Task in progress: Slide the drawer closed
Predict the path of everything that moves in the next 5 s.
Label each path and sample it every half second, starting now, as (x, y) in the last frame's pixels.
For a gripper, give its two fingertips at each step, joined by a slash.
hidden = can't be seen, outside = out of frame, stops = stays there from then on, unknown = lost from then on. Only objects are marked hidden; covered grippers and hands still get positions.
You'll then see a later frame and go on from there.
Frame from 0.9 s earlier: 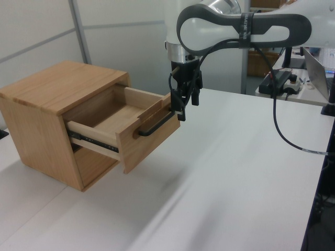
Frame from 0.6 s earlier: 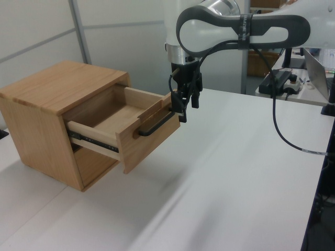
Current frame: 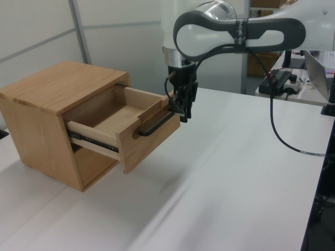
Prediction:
wooden drawer with black handle: (125, 123) (125, 123) (118, 121) (102, 115) (87, 110) (80, 107) stops
black two-finger gripper: (184, 121)/(188, 117) (177, 128)/(178, 126) (163, 130)/(164, 128) (142, 124)/(144, 123) (122, 116)/(124, 115) (112, 111)/(114, 109) (114, 117)/(116, 116) (137, 120)/(139, 119) (166, 117)/(169, 115) (179, 118)/(191, 108) (183, 122)/(200, 107)

